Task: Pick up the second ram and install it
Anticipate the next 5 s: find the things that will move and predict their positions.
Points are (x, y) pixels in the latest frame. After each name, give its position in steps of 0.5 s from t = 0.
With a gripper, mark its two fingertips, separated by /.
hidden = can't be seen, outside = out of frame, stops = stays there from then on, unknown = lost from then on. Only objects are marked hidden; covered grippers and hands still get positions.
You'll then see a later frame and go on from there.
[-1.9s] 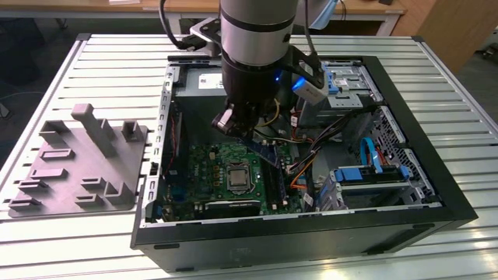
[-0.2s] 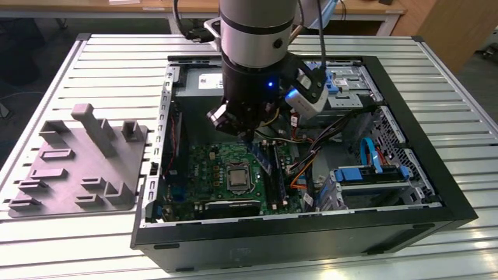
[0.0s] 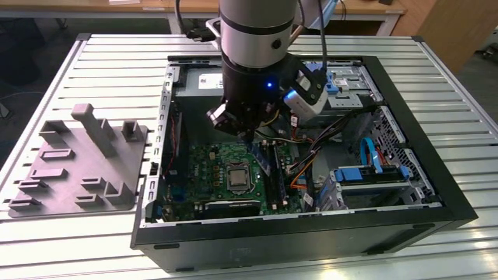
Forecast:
RAM stick: (254, 149) (253, 149) (252, 149) (251, 149) (252, 150) (253, 150) (259, 151) (265, 152) (267, 153) (269, 155) (271, 156)
gripper: (249, 144)/(249, 144) (250, 144)/(249, 144) (250, 144)/(249, 144) (251, 144)/(250, 144) (251, 144)/(250, 145) (253, 145)/(252, 145) (258, 145)/(257, 145) (263, 145)/(263, 145) (269, 146)/(268, 146) stops

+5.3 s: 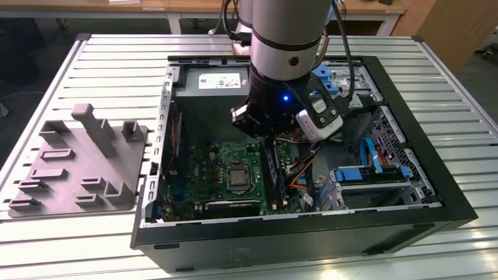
RAM stick: (272, 157) (275, 158) (274, 160) (274, 162) (273, 163) (274, 164) stops
gripper: (269, 149)/(269, 149) (273, 149)/(273, 149) (273, 151)/(273, 151) (273, 154)/(272, 154) (273, 156)/(272, 156) (274, 158)/(273, 158) (276, 158)/(275, 158) (276, 161)/(275, 161) stops

